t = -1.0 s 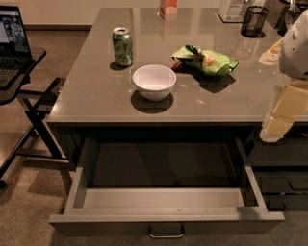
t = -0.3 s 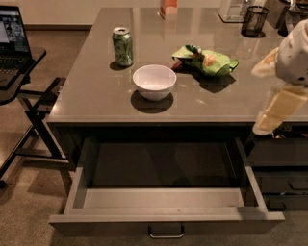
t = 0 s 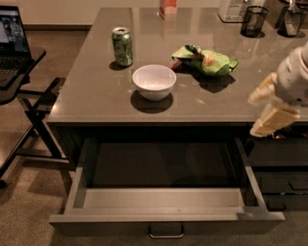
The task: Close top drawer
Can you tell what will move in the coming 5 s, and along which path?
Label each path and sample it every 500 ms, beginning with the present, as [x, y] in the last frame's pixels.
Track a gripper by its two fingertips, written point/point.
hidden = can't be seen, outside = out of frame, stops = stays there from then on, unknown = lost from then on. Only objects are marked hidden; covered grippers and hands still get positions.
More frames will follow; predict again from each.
robot gripper: [250, 101]/[253, 133] [249, 112]/[250, 121] [250, 113]/[251, 118] [258, 120]/[259, 126] [271, 151]/[273, 158] [280, 177]/[282, 185] [278, 181]/[281, 190] [261, 208]/[263, 217] [247, 226]/[250, 235] [245, 228]/[248, 237] [243, 231]/[246, 240]

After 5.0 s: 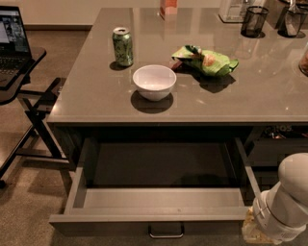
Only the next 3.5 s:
grey top drawer: [166, 187] [165, 186] [164, 179] [164, 170] [163, 161] [163, 158] [162, 154] [162, 151]
robot gripper: [243, 231]/[246, 240] [237, 223]/[245, 243] [229, 211]/[237, 230] [221, 196]/[226, 209] [213, 182]/[215, 187] [212, 182]/[214, 187] [207, 165]/[217, 195] [202, 148]/[219, 202]

